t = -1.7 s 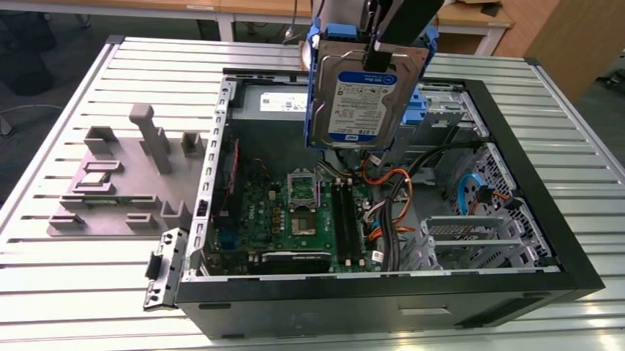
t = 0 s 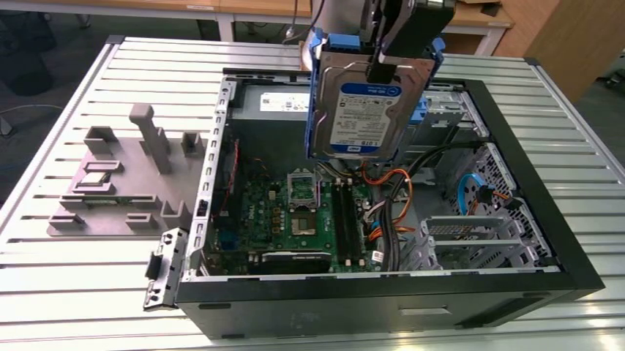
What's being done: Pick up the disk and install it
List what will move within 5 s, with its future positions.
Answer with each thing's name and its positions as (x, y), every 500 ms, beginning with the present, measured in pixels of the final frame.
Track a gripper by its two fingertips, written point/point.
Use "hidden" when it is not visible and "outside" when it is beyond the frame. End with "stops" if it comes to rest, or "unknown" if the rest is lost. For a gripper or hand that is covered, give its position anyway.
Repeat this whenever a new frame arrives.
hard drive in blue caddy: (369, 99) (370, 102) (370, 103) (371, 104) (371, 106) (372, 107) (372, 108) (372, 109) (373, 113) (376, 119) (378, 126)
gripper: (373, 64)/(376, 81) (373, 67)/(376, 84) (373, 67)/(376, 84) (374, 68)/(377, 86) (375, 72)/(378, 90) (375, 73)/(378, 91) (375, 73)/(378, 91) (375, 74)/(379, 92) (377, 78)/(380, 96) (380, 84)/(383, 103) (383, 91)/(386, 111)

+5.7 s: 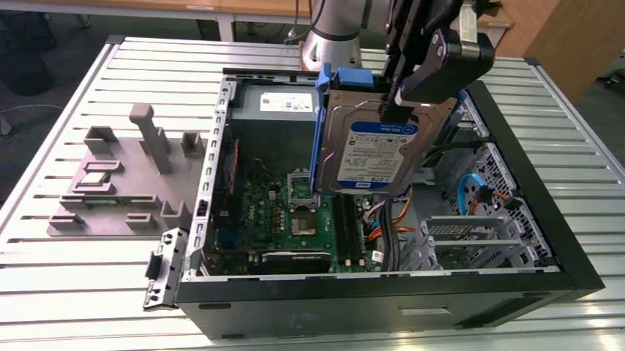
hard drive in blue caddy: (381, 135) (381, 136) (382, 138) (383, 139) (383, 140) (383, 141) (384, 142) (385, 144) (387, 147) (388, 151) (390, 155)
gripper: (386, 98)/(390, 119) (386, 99)/(390, 120) (386, 101)/(390, 122) (387, 103)/(391, 124) (388, 103)/(392, 124) (388, 104)/(392, 125) (388, 105)/(392, 126) (389, 107)/(394, 129) (391, 111)/(395, 134) (393, 115)/(397, 138) (395, 119)/(399, 143)

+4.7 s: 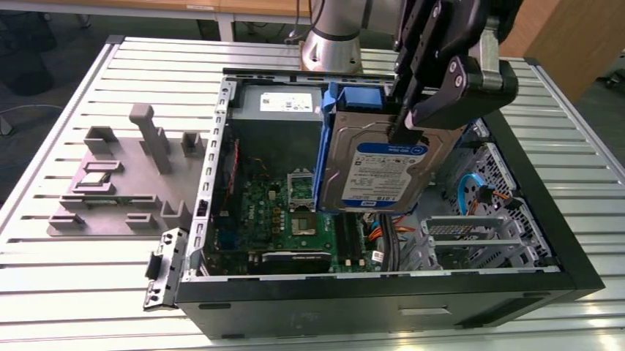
hard drive in blue caddy: (389, 152) (391, 157) (395, 160) (403, 161) (417, 161) (434, 161) (448, 161) (463, 161) (474, 163) (482, 167) (491, 170)
gripper: (393, 117)/(398, 140) (396, 121)/(400, 145) (398, 124)/(403, 148) (409, 125)/(415, 148) (424, 125)/(431, 149) (440, 126)/(447, 149) (455, 126)/(463, 149) (472, 127)/(481, 150) (481, 129)/(490, 152) (489, 133)/(499, 157) (501, 136)/(511, 159)

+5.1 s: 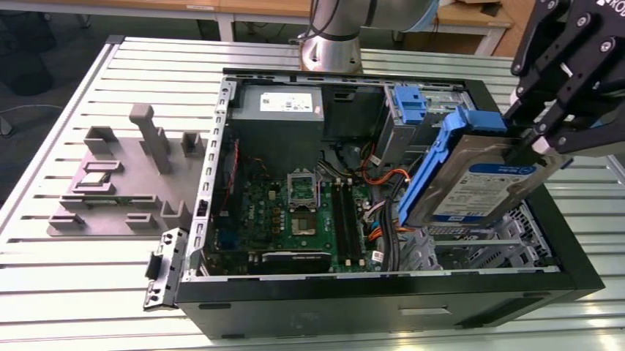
hard drive in blue caddy: (493, 171) (505, 172) (514, 175) (521, 177) (527, 178) (531, 180) (531, 181) (531, 183) stops
gripper: (503, 136)/(514, 159) (515, 138)/(526, 161) (525, 141)/(537, 165) (533, 143)/(545, 166) (538, 145)/(550, 168) (541, 147)/(554, 170) (541, 148)/(553, 172) (540, 150)/(552, 174) stops

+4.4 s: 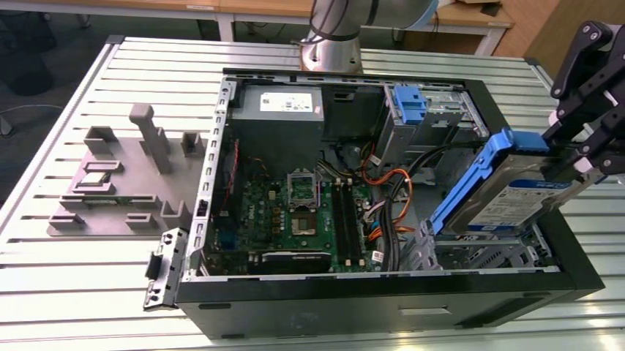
hard drive in blue caddy: (530, 184) (528, 186) (527, 186) (527, 186) (526, 186) (526, 186) (525, 187) (523, 188) (522, 189) (520, 190) (516, 194)
gripper: (539, 153)/(551, 176) (538, 154)/(550, 177) (537, 155)/(548, 178) (536, 155)/(548, 178) (536, 155)/(548, 178) (536, 155)/(548, 178) (535, 154)/(546, 177) (534, 155)/(545, 178) (532, 156)/(544, 179) (528, 160)/(539, 183) (523, 166)/(533, 189)

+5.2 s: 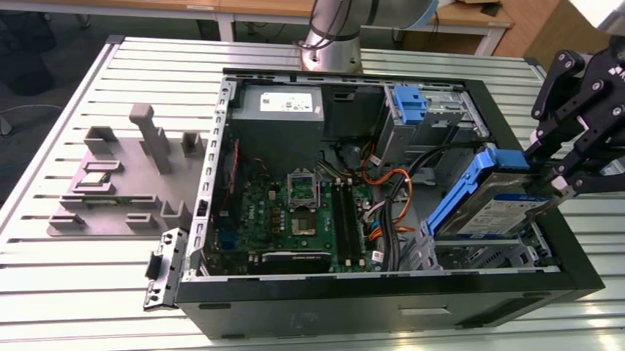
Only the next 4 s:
hard drive in blue caddy: (515, 196) (510, 201) (506, 205) (502, 210) (498, 213) (496, 215) (476, 228) (467, 236) (460, 245)
gripper: (521, 169)/(531, 191) (516, 175)/(525, 197) (511, 181)/(520, 203) (506, 187)/(516, 208) (502, 192)/(511, 214) (500, 195)/(508, 216) stops

